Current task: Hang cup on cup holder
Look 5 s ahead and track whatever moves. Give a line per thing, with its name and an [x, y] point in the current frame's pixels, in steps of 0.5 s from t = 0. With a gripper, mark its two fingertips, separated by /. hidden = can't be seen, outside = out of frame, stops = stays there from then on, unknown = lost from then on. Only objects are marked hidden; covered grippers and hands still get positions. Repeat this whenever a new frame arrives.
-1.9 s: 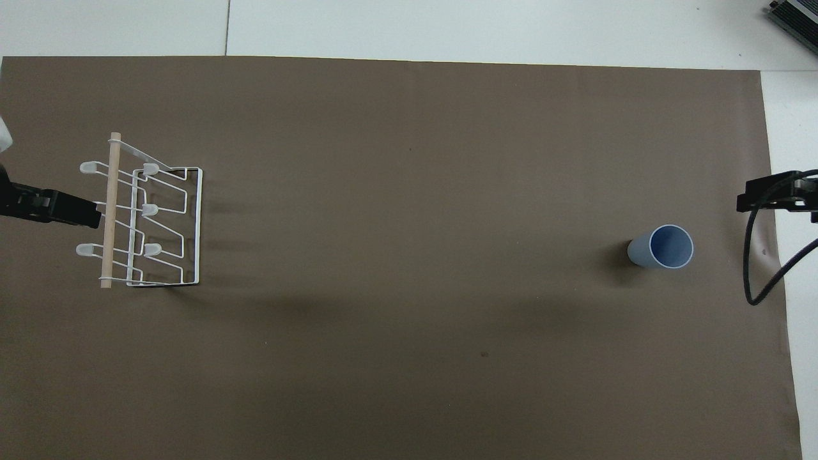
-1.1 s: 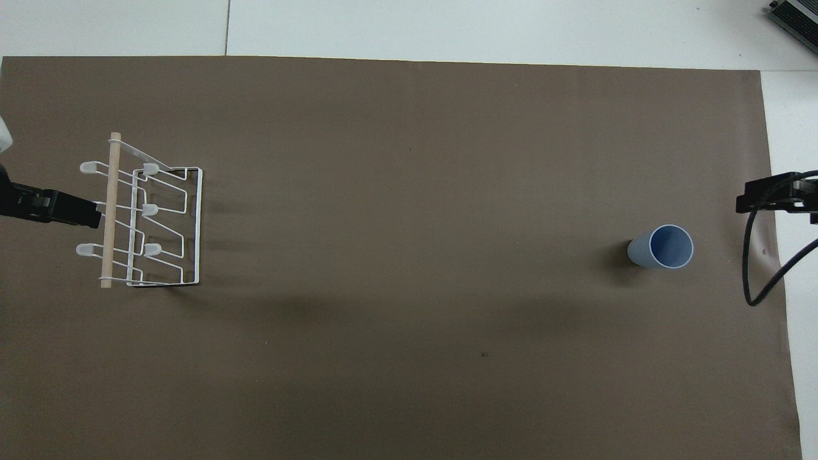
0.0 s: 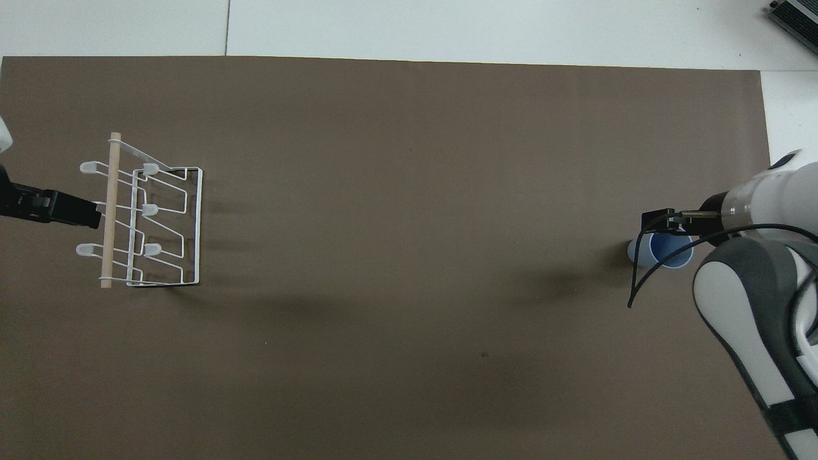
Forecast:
blue plastic cup: [662, 248] [662, 248] hidden [660, 252] [639, 249] [585, 227] [535, 219] [465, 225] [390, 236] [345, 248] [322, 255]
robot's left gripper: [92, 219]/[22, 211] [92, 219]/[22, 211] [92, 219]/[22, 211] [92, 220]/[22, 211] [86, 219]/[17, 212] [88, 217]/[17, 218] [147, 201]/[95, 242] [212, 184]/[192, 251] [284, 183]/[285, 252] [300, 202]/[300, 266] [300, 208]/[297, 269]
robot's right gripper: [699, 231]/[645, 227] [666, 233]/[618, 229] [653, 251]/[614, 248] [636, 256]/[633, 256] [626, 256]/[623, 256] [574, 223]/[572, 223] [522, 220]/[520, 221] [458, 225]/[456, 225] [384, 233]/[382, 233] [320, 256]/[318, 255] [314, 253]/[312, 253]

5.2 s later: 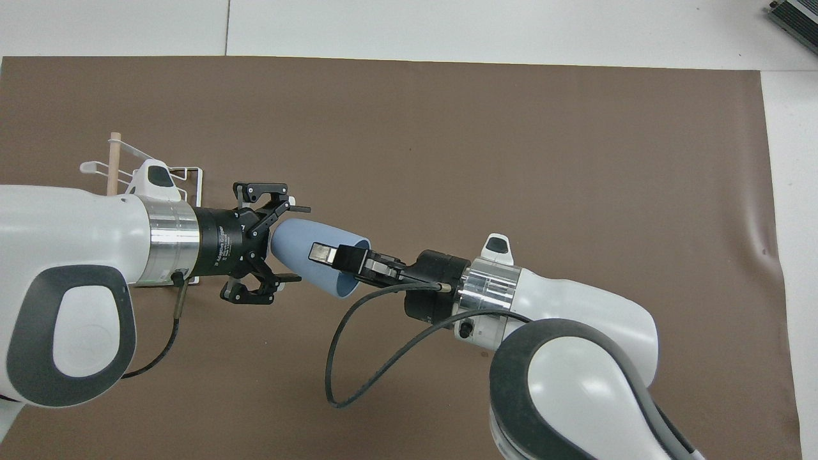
blue plastic cup: [321, 256] [321, 256] [323, 256] [326, 254] [327, 255] [327, 258] [300, 251] [224, 226] [149, 182] [128, 144] [133, 146]
robot's left gripper: [302, 208]/[294, 271] [297, 203]/[286, 267] [304, 206]/[292, 268] [308, 216]/[298, 260] [314, 220]/[304, 265] [312, 220]/[302, 264] [282, 212]/[270, 255] [205, 185]/[187, 225] [130, 137]/[104, 172] [107, 96]/[72, 124] [119, 98]/[83, 121]
robot's right gripper: [315, 253]/[313, 252] [315, 253]/[313, 252] [317, 253]/[315, 252] [320, 251]/[318, 250] [337, 245]/[325, 238] [351, 255]/[322, 237] [365, 250]/[324, 248] [435, 229]/[391, 255] [545, 216]/[504, 255] [654, 217]/[594, 237] [751, 207]/[680, 211]

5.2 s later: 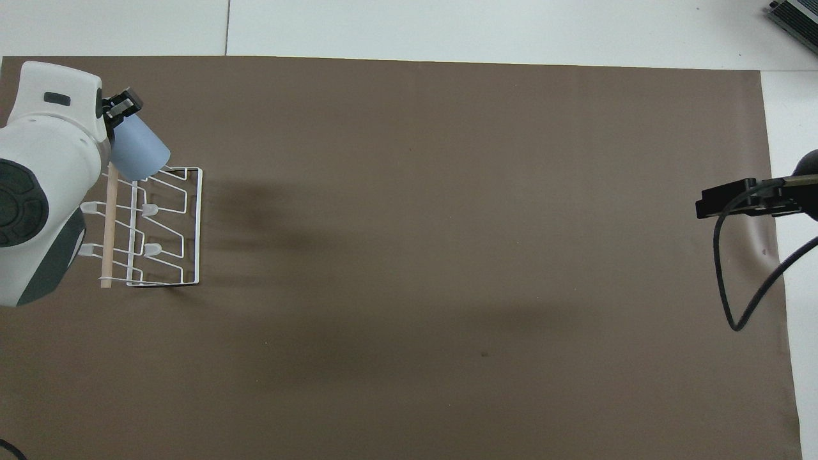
blue plastic cup: [135, 147] [139, 153] [146, 160] [156, 170] [170, 180] stops
robot's left gripper: [120, 101]/[84, 123] [125, 109]/[89, 130] [132, 116]/[97, 136] [133, 120]/[98, 140] [138, 117]/[88, 145] [132, 109]/[82, 140] [143, 106]/[98, 144] [118, 113]/[63, 152] [89, 181]/[15, 194] [87, 223]/[10, 220] [103, 223]/[32, 222]
robot's right gripper: [775, 209]/[705, 210] [789, 214]/[718, 213] [793, 215]/[721, 214] stops

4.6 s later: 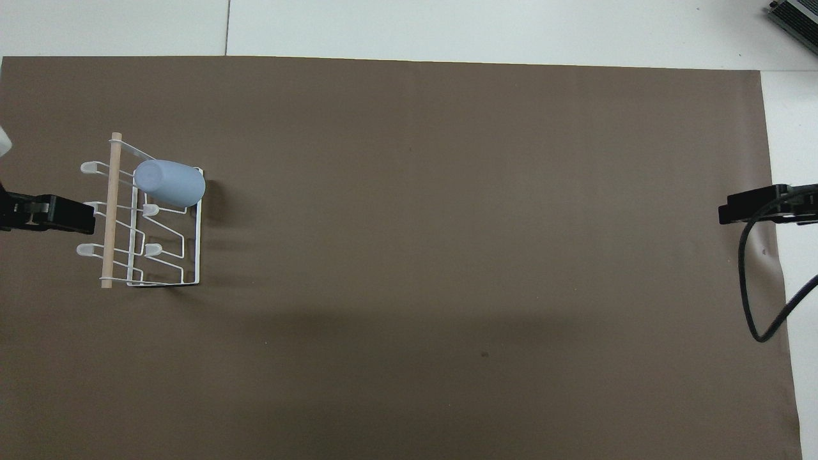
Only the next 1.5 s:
robot's left gripper: [86, 225]/[9, 222] [102, 223]/[31, 222] [94, 225]/[21, 221] [95, 227]/[23, 223]

